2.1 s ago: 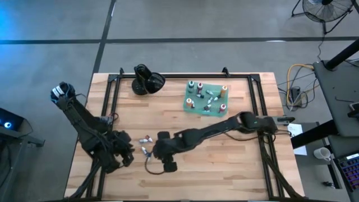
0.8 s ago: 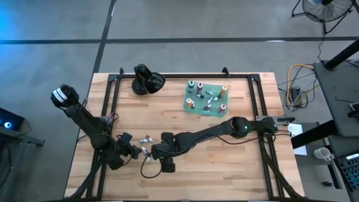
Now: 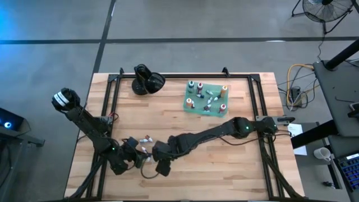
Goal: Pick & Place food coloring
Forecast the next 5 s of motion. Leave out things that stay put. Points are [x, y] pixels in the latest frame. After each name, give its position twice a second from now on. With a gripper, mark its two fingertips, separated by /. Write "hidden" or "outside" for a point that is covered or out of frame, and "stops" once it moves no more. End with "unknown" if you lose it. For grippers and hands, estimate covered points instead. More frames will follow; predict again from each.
robot's left gripper: [145, 156]/[147, 157] [148, 161]/[150, 163] [145, 159]/[148, 160] [146, 158]/[149, 159] [146, 158]/[149, 159] [147, 155]/[150, 156] [150, 156]/[153, 158] [150, 156]/[153, 157] [152, 156]/[154, 157] [174, 144]/[175, 145] [192, 114]/[193, 115]
robot's right gripper: [161, 162]/[164, 155] [181, 160]/[186, 154] [189, 152]/[193, 146] [189, 144]/[193, 138] [189, 145]/[193, 139] [204, 140]/[209, 137] [205, 140]/[210, 137] [205, 140]/[210, 137] [205, 141]/[210, 138] [210, 135]/[213, 131] [229, 125]/[233, 123]

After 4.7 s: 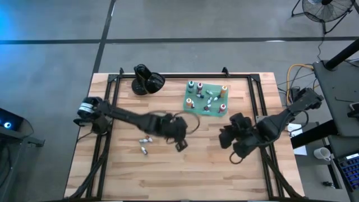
robot's left gripper: [184, 131]/[184, 133] [197, 104]/[198, 106] [206, 103]/[207, 104] [205, 101]/[206, 103] [206, 101]/[207, 103] [207, 99]/[209, 104] [192, 99]/[194, 103] [172, 108]/[174, 113] [157, 109]/[160, 113] [152, 112]/[155, 116] [145, 124]/[148, 127]
robot's right gripper: [220, 130]/[223, 128] [231, 122]/[235, 120] [233, 118]/[236, 117] [233, 118]/[236, 117] [233, 118]/[236, 117] [233, 117]/[236, 117] [233, 115]/[236, 114] [223, 114]/[226, 113] [219, 112]/[221, 110] [220, 103]/[223, 101] [220, 100]/[223, 98]

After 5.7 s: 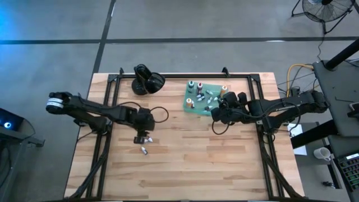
small red food coloring bottle: [149, 138] hidden hidden hidden hidden [170, 117] [191, 108] [208, 106] [209, 106] hidden hidden
robot's left gripper: [151, 127]/[150, 132] [148, 133]/[146, 138] [150, 134]/[149, 138] [154, 135]/[153, 138] [154, 135]/[153, 137] [170, 116]/[169, 118] [197, 98]/[198, 100] [205, 102]/[206, 104] [204, 104]/[205, 106] [207, 97]/[209, 103] [175, 103]/[174, 110]
robot's right gripper: [218, 101]/[220, 99] [218, 102]/[220, 101] [218, 102]/[220, 101] [218, 102]/[220, 101] [218, 102]/[220, 101] [214, 101]/[216, 99] [218, 99]/[220, 97] [224, 104]/[226, 103] stops

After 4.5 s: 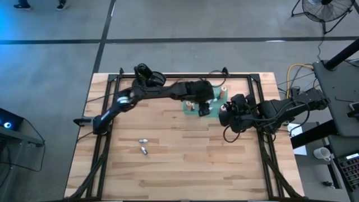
small green food coloring bottle: [143, 141] [143, 141] [143, 141] [143, 141] hidden hidden [170, 115] [192, 107] [208, 102] stops
robot's left gripper: [207, 97]/[209, 103] [175, 103]/[174, 110] [144, 133]/[143, 139] [144, 135]/[144, 142] [144, 138]/[144, 142] [150, 134]/[150, 135] [175, 106]/[175, 108] [205, 96]/[205, 98] [207, 102]/[208, 104] [204, 104]/[205, 107] [209, 96]/[210, 99]

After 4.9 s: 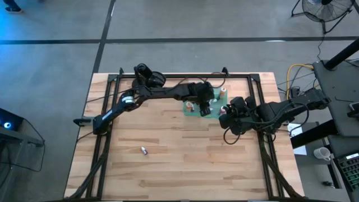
small dark food coloring bottle: [144, 150] [144, 150] [144, 150] [144, 150] hidden hidden hidden hidden hidden hidden [208, 103]
robot's left gripper: [207, 99]/[208, 103] [194, 101]/[193, 105] [158, 127]/[157, 131] [143, 147]/[140, 151] [146, 149]/[143, 152] [146, 148]/[145, 150] [163, 117]/[163, 118] [200, 96]/[200, 97] [204, 103]/[204, 104] [204, 104]/[205, 106] [207, 95]/[208, 98]

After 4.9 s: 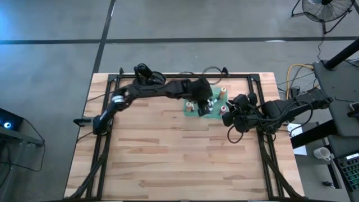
robot's left gripper: [207, 99]/[208, 101] [196, 97]/[196, 100] [163, 103]/[164, 105] [151, 101]/[151, 103] [143, 104]/[143, 105] [141, 115]/[140, 117] [139, 118]/[137, 120] [139, 122]/[137, 124] [138, 131]/[136, 133] stops
robot's right gripper: [226, 103]/[228, 101] [227, 104]/[229, 102] [231, 106]/[233, 105] [234, 105]/[234, 103] [242, 105]/[241, 103] [239, 113]/[238, 111] [236, 114]/[235, 111] [235, 114]/[234, 112] [232, 116]/[232, 114] [228, 118]/[228, 115] [229, 108]/[229, 106]

